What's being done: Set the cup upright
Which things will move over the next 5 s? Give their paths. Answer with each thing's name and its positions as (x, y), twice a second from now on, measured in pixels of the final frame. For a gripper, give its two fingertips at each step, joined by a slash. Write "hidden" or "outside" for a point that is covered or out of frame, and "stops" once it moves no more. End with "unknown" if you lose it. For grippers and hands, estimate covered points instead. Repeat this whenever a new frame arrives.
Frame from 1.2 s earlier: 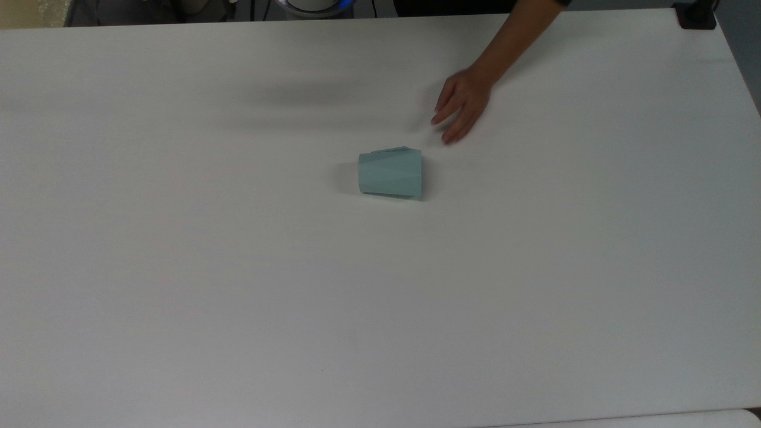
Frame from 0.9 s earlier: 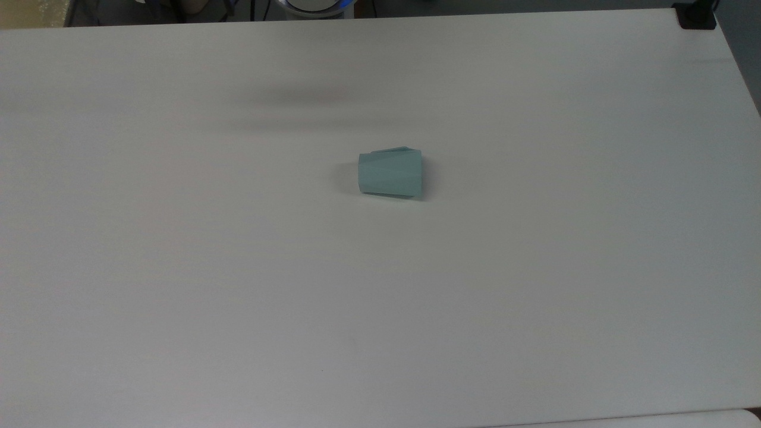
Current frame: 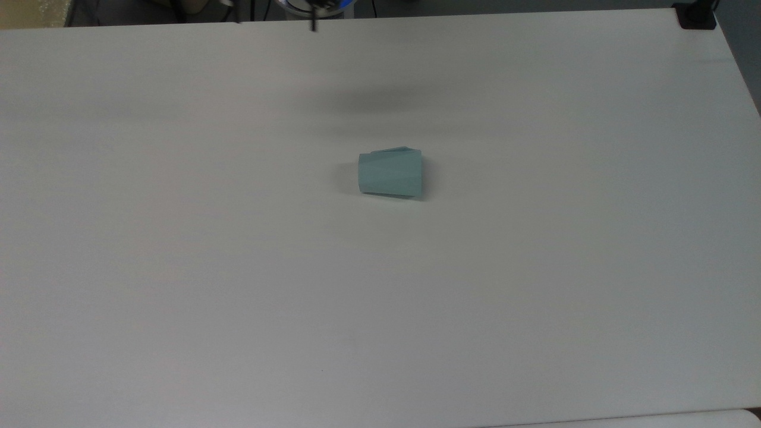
teal hexagonal cup: (391, 174) (391, 174) (391, 174) (391, 174) (391, 174) (391, 174) (390, 174) (388, 173) (383, 161) (361, 134) (292, 129)
black robot gripper: (237, 21)/(314, 31) (359, 65)/(419, 90) (414, 95)/(454, 124) (435, 119)/(460, 147) (418, 145)/(439, 169) (398, 164)/(416, 182) (389, 169)/(401, 179) (384, 168)/(390, 172) (372, 151)/(378, 155) (329, 133)/(336, 134) (262, 130)/(269, 131)

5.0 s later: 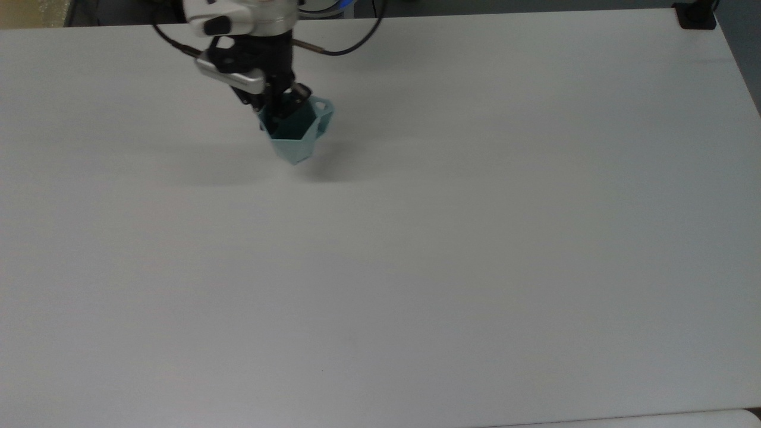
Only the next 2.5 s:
teal hexagonal cup: (293, 128) (283, 136) (289, 146) stops
black robot gripper: (263, 130)/(270, 131) (255, 137)/(262, 140) (261, 145)/(272, 149) (244, 133)/(285, 150) (199, 62)/(264, 77) (189, 35)/(262, 35)

